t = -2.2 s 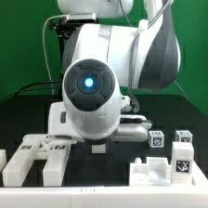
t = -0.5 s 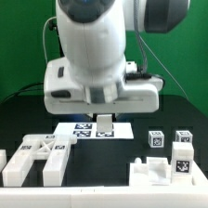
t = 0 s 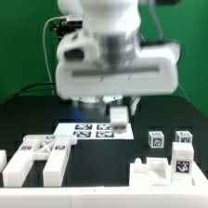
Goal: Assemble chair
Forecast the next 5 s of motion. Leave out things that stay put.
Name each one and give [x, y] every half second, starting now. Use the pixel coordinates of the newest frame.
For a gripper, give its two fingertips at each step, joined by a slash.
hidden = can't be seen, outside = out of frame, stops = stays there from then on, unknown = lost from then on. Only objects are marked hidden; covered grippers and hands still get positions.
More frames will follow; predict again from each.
white chair leg with tags: [119, 120] [128, 118] [132, 124] [135, 133] [139, 142] [144, 150] [141, 151] [141, 159] [140, 161] [138, 160] [138, 160]
gripper: [113, 110]/[130, 109] [121, 105]/[138, 105] [128, 112]/[146, 112] [125, 117]/[143, 117] [127, 127]/[145, 127] [135, 133]/[153, 133] [131, 136]/[149, 136] [132, 144]/[149, 144] [131, 147]/[149, 148] [121, 147]/[159, 148] [117, 144]/[157, 144]

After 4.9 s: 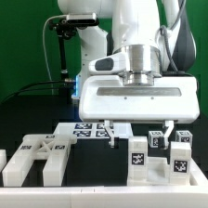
white chair leg with tags: [138, 160] [138, 160] [138, 161] [142, 161] [144, 161] [145, 162] [145, 162] [144, 163] [140, 163] [143, 162] [144, 163]
white chair seat: [158, 175] [158, 175] [159, 175] [160, 175] [162, 175] stops
white chair leg with tags: [180, 164] [180, 164] [181, 164] [184, 163] [186, 163] [187, 164] [187, 164] [187, 164] [187, 164] [187, 162] [187, 164]
gripper: [119, 147]/[159, 147] [118, 146]/[159, 145] [125, 150]/[157, 148] [133, 149]/[150, 150] [132, 149]/[142, 152] [133, 149]/[140, 154] [128, 151]/[162, 154] [122, 156]/[163, 156] [135, 155]/[151, 157] [142, 153]/[149, 158] [144, 153]/[149, 160]

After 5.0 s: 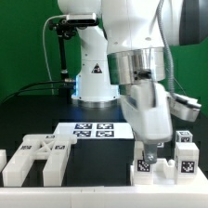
gripper: [144, 153]/[149, 160] [131, 154]/[163, 160] [127, 156]/[166, 157] [137, 155]/[152, 158] [147, 154]/[150, 160] [140, 153]/[155, 163] [129, 156]/[163, 161] [124, 159]/[164, 160] [136, 159]/[153, 161] [140, 157]/[150, 162] [146, 156]/[146, 163]

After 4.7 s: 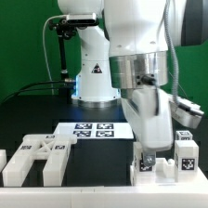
gripper: [144, 156]/[149, 162] [145, 156]/[144, 163] [148, 136]/[149, 147] [148, 130]/[150, 141] [149, 128]/[156, 137] [149, 119]/[170, 125] [131, 129]/[167, 129] [124, 140]/[163, 140] [117, 153]/[154, 154] [117, 174]/[155, 176] [120, 178]/[149, 180]

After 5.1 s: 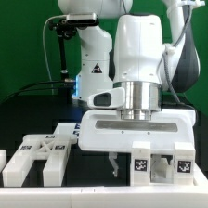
white chair leg with tags: [141, 163] [141, 163] [138, 162] [119, 150] [100, 133] [102, 143] [101, 151] [94, 158] [88, 166] [93, 169] [94, 170]
white chair seat: [161, 175] [161, 175] [157, 174] [136, 163] [118, 139] [120, 138] [118, 136] [113, 139] [108, 144] [111, 146] [112, 146]
white chair leg with tags: [184, 164] [184, 164] [180, 163] [159, 153] [139, 133] [141, 142] [139, 151] [132, 158] [126, 166] [130, 169] [131, 170]
gripper: [123, 178]/[145, 180] [131, 179]/[133, 179] [131, 179]/[133, 179] [100, 161]/[102, 161] [91, 138]/[93, 138] [92, 132]/[94, 132] [92, 136]/[94, 136] [80, 143]/[82, 142] [81, 146]/[83, 146] [85, 149]/[87, 149] [78, 150]/[93, 150]

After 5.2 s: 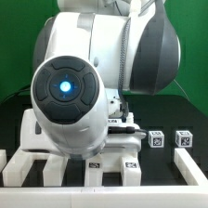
white chair leg with tags: [94, 170] [94, 170] [94, 170] [93, 170] [92, 170] [92, 170] [92, 170] [92, 170] [91, 170] [90, 169] [89, 168]
white chair leg with tags: [131, 170] [131, 170] [131, 170] [130, 170] [129, 170] [129, 170] [129, 170] [129, 170] [128, 170] [127, 170] [125, 170]
gripper: [74, 151]/[96, 150] [67, 151]/[101, 151] [66, 151]/[99, 152] [61, 140]/[96, 140] [53, 133]/[91, 131] [26, 110]/[64, 108] [21, 113]/[57, 112] [31, 134]/[65, 136] [35, 147]/[69, 148] [36, 155]/[70, 156] [37, 161]/[70, 162]

